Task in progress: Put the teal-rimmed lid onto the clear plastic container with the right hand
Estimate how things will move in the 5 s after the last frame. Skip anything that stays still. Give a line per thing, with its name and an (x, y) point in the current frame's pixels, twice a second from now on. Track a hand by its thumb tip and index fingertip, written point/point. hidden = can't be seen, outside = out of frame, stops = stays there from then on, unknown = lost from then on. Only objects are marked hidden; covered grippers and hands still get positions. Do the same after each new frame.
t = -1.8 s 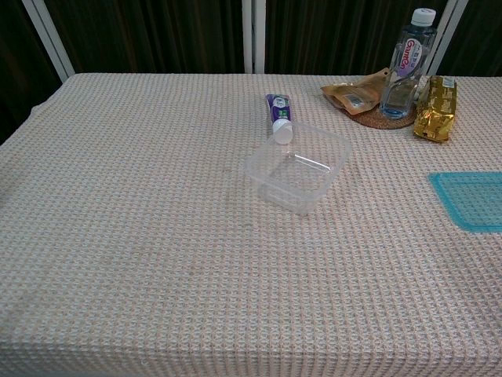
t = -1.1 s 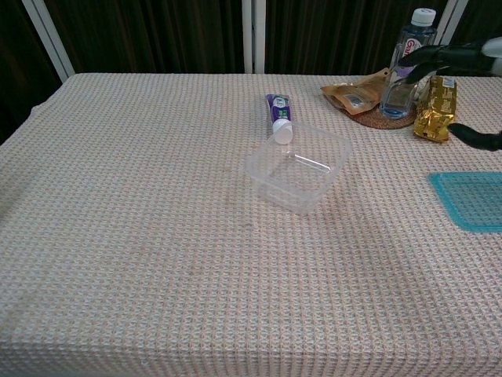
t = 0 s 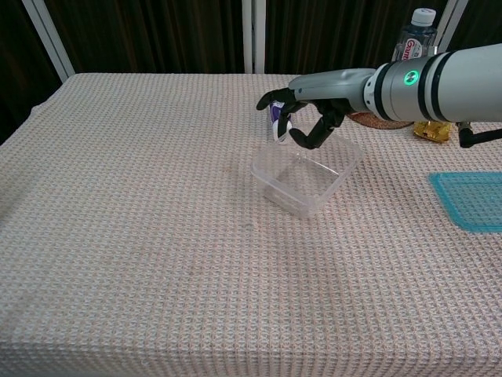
clear plastic container: (306, 172) (329, 184) (338, 189) stops
teal-rimmed lid: (485, 201) (485, 201) (485, 201) (485, 201) (466, 193) (440, 182) (440, 182) (438, 182) (445, 166) (437, 147) (382, 160)
right robot hand: (290, 131)/(279, 137) (351, 157)/(329, 119) outside outside outside (486, 198)/(447, 126) (470, 207)/(420, 144) (455, 211)/(406, 155) (459, 198)/(413, 139) (453, 184)/(407, 115) (396, 199)/(354, 127)

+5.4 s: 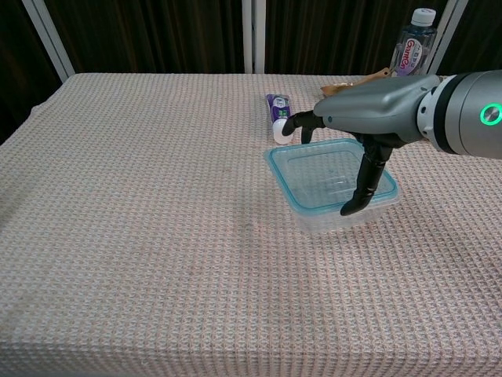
clear plastic container: (338, 189) (338, 189) (334, 189) (331, 189) (332, 189) (334, 188) (334, 188) (334, 188) (331, 188) (325, 186) (326, 186)
right robot hand: (341, 214)/(305, 144) (345, 215)/(309, 148) (341, 217)/(305, 151) (336, 220)/(300, 153) (337, 222)/(299, 150) (358, 223)/(316, 148) (409, 240)/(367, 168) (416, 252)/(375, 180) (381, 237)/(338, 163) (336, 241)/(291, 167) (335, 252)/(286, 177)

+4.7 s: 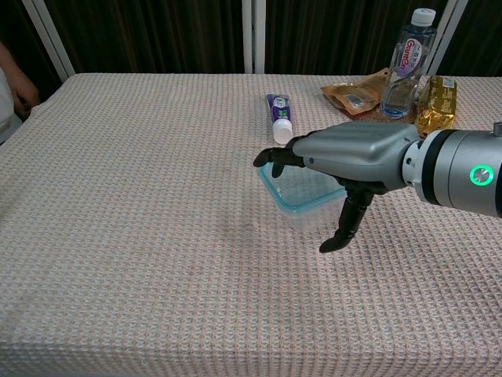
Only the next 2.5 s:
right robot hand: (320, 251)/(275, 177) (344, 253)/(294, 176) (365, 288)/(307, 207) (381, 233)/(337, 159) (375, 213)/(342, 150) (402, 190)/(371, 118)

